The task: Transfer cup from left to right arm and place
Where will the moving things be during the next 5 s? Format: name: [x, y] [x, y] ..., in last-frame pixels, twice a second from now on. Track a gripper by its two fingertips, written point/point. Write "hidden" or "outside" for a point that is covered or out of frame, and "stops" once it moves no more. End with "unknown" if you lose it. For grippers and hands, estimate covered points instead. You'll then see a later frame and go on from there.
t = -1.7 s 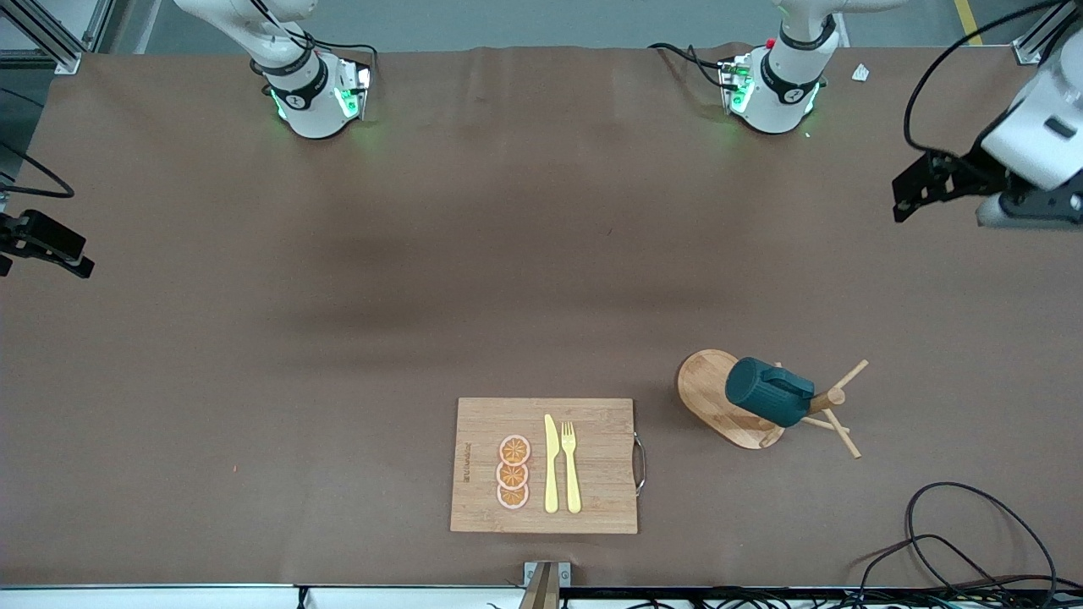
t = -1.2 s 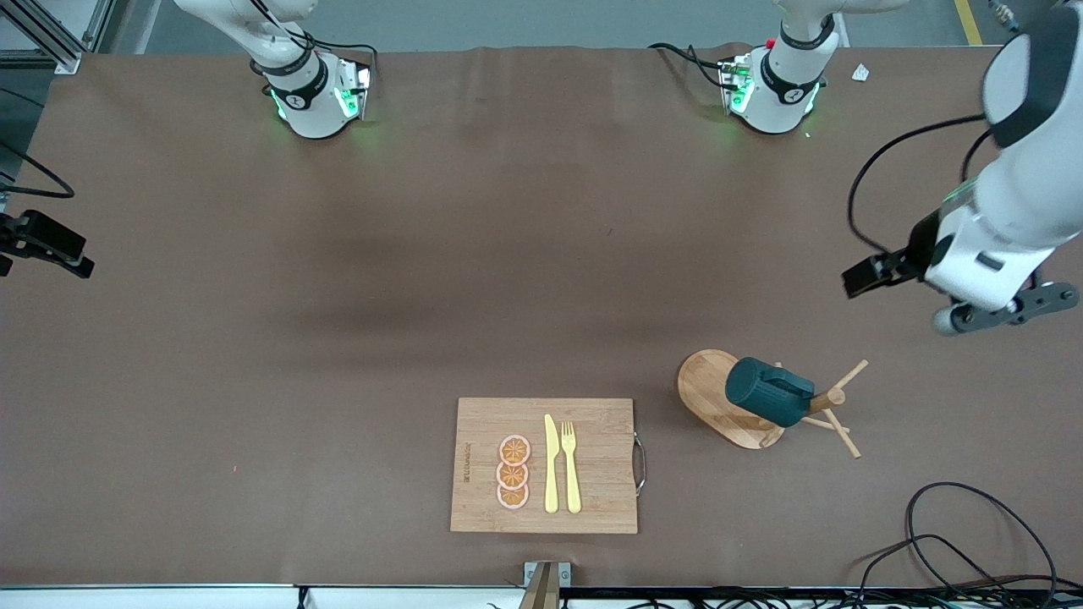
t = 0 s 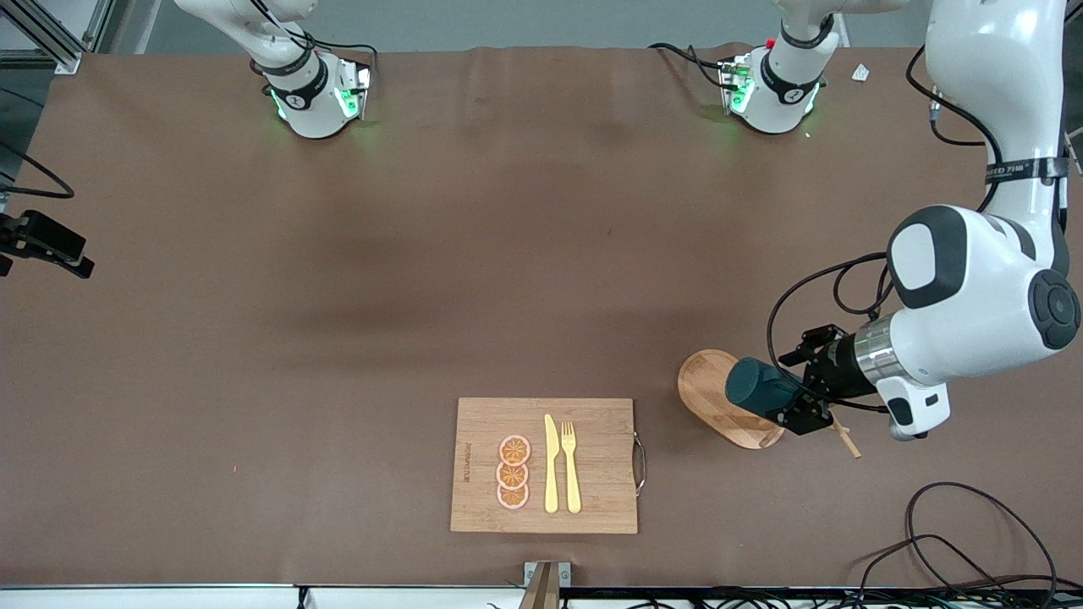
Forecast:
dark teal cup: [768, 391] [763, 389] [758, 388] [717, 372] [634, 338] [576, 320] [555, 323] [533, 326] [530, 316] stops
robot's left gripper: [771, 415]/[783, 364] [764, 422]/[774, 372] [765, 420]/[774, 376] [726, 402]/[738, 358] [625, 352]/[650, 315] [542, 324]/[578, 302] [520, 327]/[557, 312] [512, 331]/[550, 319] [505, 313]/[547, 300] [489, 259]/[529, 240] [488, 249]/[535, 225]
robot's right gripper: [9, 270]/[86, 272] [9, 270]/[85, 272] [9, 270]/[85, 272] [9, 270]/[85, 272] [8, 270]/[84, 272] [8, 270]/[84, 272] [5, 272]/[82, 274] [4, 272]/[81, 274] [4, 272]/[81, 274] [5, 271]/[82, 274] [40, 280]/[114, 280]

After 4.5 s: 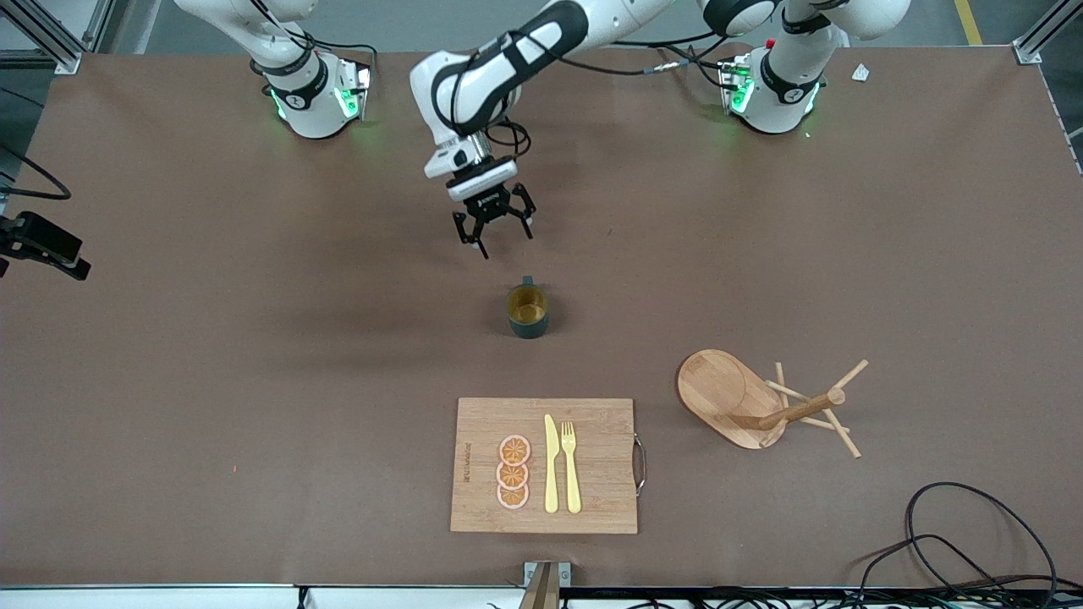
dark teal cup: [528, 310] [528, 310] [528, 310] [528, 310] [528, 310] [528, 310] [528, 310] [524, 318] [444, 354] [297, 389] [247, 392]
robot's left gripper: [489, 258]/[529, 240] [488, 249]/[536, 225] [588, 279]/[645, 251] [693, 304]/[759, 284] [824, 279]/[899, 275] [961, 249]/[1047, 250] [977, 215]/[1057, 215] [966, 194]/[1044, 194] [946, 174]/[1023, 176] [908, 175]/[983, 181] [898, 168]/[975, 175]
robot's right gripper: [5, 271]/[82, 274] [41, 280]/[115, 280] [167, 321]/[227, 320] [331, 321]/[380, 336] [467, 311]/[507, 336] [511, 307]/[546, 336] [533, 317]/[553, 333] [541, 323]/[543, 324] [469, 350]/[471, 351] [296, 389]/[298, 389] [252, 389]/[254, 389]

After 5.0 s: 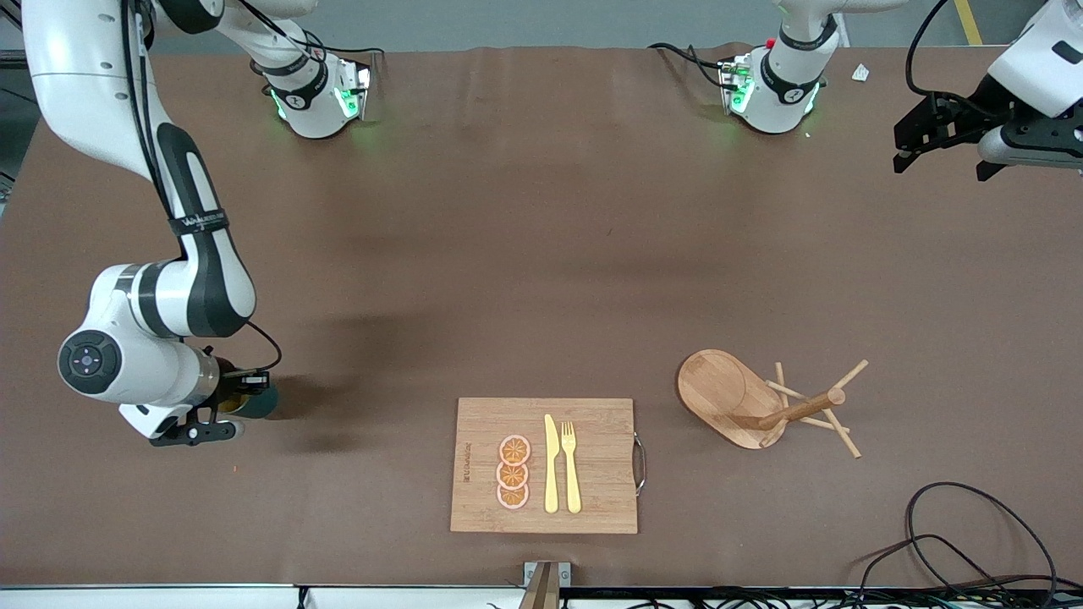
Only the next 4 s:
robot's right gripper: [253, 389]/[255, 388] [244, 390]/[255, 389] [186, 401]/[236, 393] [100, 351]/[167, 347] [72, 300]/[141, 298] [59, 254]/[131, 252] [57, 239]/[128, 237] [34, 234]/[109, 232] [29, 230]/[105, 229]

